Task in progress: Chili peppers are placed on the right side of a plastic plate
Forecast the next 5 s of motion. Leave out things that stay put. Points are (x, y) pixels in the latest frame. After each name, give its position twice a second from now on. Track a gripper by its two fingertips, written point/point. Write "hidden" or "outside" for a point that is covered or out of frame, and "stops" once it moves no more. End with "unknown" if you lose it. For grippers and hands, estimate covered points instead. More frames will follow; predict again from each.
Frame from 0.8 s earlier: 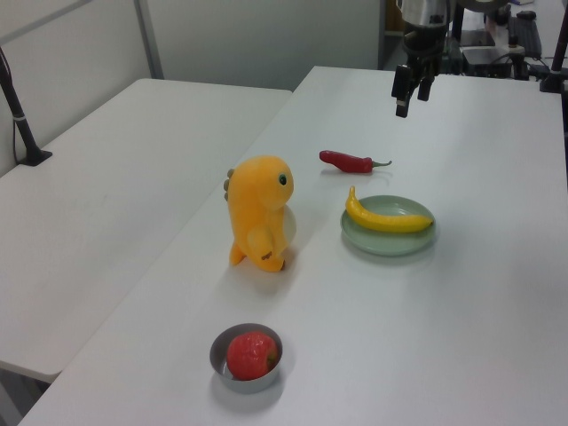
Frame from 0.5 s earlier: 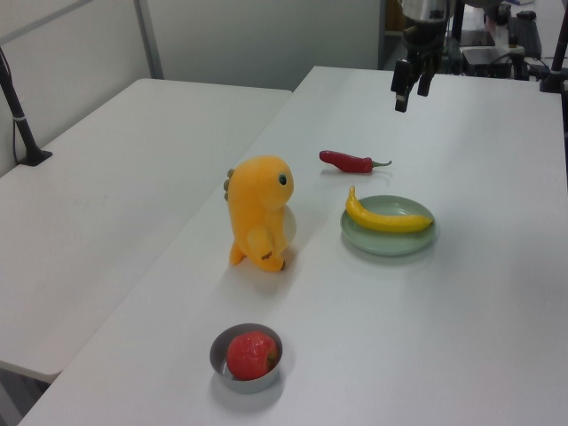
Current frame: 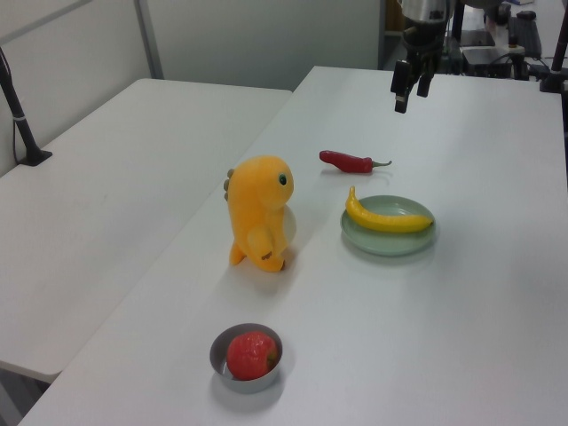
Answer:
red chili pepper: (351, 163) (351, 163) (351, 163) (351, 163) (351, 163) (351, 163) (351, 163) (351, 163) (351, 162) (361, 164) (378, 169)
gripper: (421, 98)/(401, 113) (421, 101)/(401, 115) (421, 101)/(401, 116) (417, 102)/(398, 118) (394, 103)/(382, 121) (374, 129)/(365, 151) (370, 132)/(363, 156) (360, 148)/(353, 171) (355, 163)/(352, 176) (357, 156)/(354, 168) (382, 171)/(380, 183)

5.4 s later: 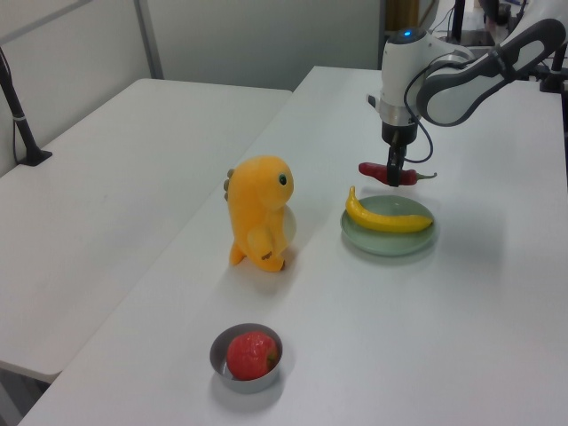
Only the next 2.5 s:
gripper: (397, 177)/(394, 188) (402, 171)/(396, 193) (405, 165)/(399, 188) (409, 142)/(400, 163) (423, 111)/(413, 128) (429, 105)/(417, 121)

